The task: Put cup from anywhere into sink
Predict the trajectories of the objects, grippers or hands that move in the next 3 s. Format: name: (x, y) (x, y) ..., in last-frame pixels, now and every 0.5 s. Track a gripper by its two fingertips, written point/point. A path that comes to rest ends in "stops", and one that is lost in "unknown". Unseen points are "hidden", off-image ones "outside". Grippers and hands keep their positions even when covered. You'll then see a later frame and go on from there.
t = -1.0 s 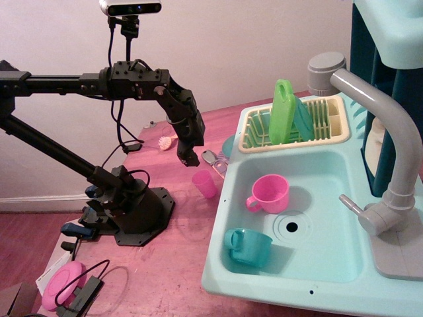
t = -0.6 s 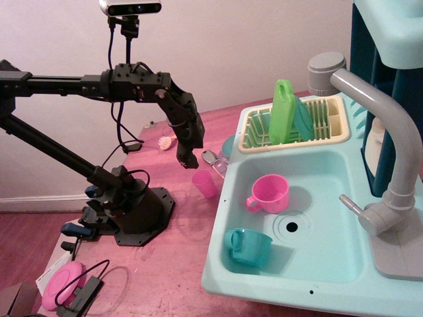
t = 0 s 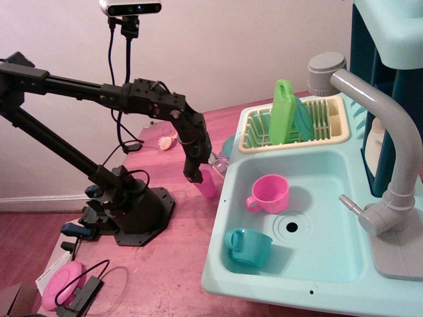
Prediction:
small pink cup: (205, 184) (206, 185) (208, 184) (192, 168) (171, 128) (212, 145) (254, 161)
robot gripper: (192, 182)/(201, 182) (200, 190)/(210, 185) (202, 190)/(210, 184) (184, 175)/(194, 168) (158, 133)/(170, 126) (200, 152)/(213, 144) (241, 170)/(256, 162)

